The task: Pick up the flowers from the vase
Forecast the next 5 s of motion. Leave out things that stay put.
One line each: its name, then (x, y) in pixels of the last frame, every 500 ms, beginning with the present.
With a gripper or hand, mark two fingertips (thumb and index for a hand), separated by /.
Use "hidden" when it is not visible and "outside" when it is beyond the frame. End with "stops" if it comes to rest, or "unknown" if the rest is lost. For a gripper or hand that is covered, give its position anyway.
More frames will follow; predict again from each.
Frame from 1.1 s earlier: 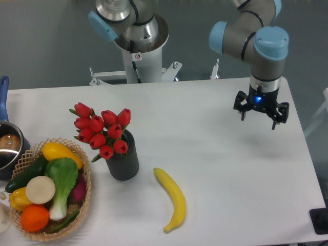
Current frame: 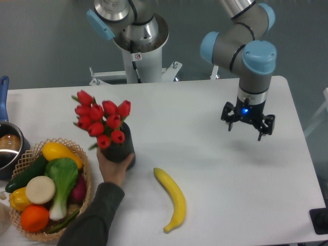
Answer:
red tulip bouquet: (102, 120) (91, 109) (88, 108) (88, 108) (87, 108) (87, 107) (86, 106) (80, 104) (81, 98) (89, 91) (109, 83)
black cylindrical vase: (118, 145) (108, 138) (106, 137) stops
human hand: (133, 154)/(100, 146) (128, 189)/(108, 179) outside outside outside outside outside outside outside outside outside
gripper: (258, 137)/(231, 129) (236, 149)/(209, 139) (193, 145)/(167, 132) (152, 134)/(127, 115) (127, 125)/(106, 104) (112, 125)/(94, 103) (100, 127)/(85, 106) (90, 116)/(90, 116) (87, 107)/(87, 107) (90, 101)/(90, 101) (109, 93)/(109, 93)

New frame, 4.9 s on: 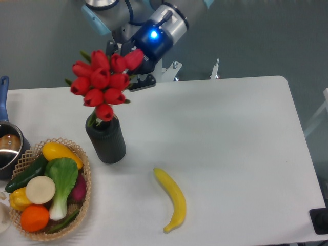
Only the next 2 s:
red tulip bouquet: (104, 84) (146, 76) (183, 99) (220, 122) (240, 134)
gripper: (106, 94)/(106, 94) (143, 89)/(143, 89) (193, 108)/(193, 108) (235, 121)/(235, 121) (246, 125)/(246, 125)

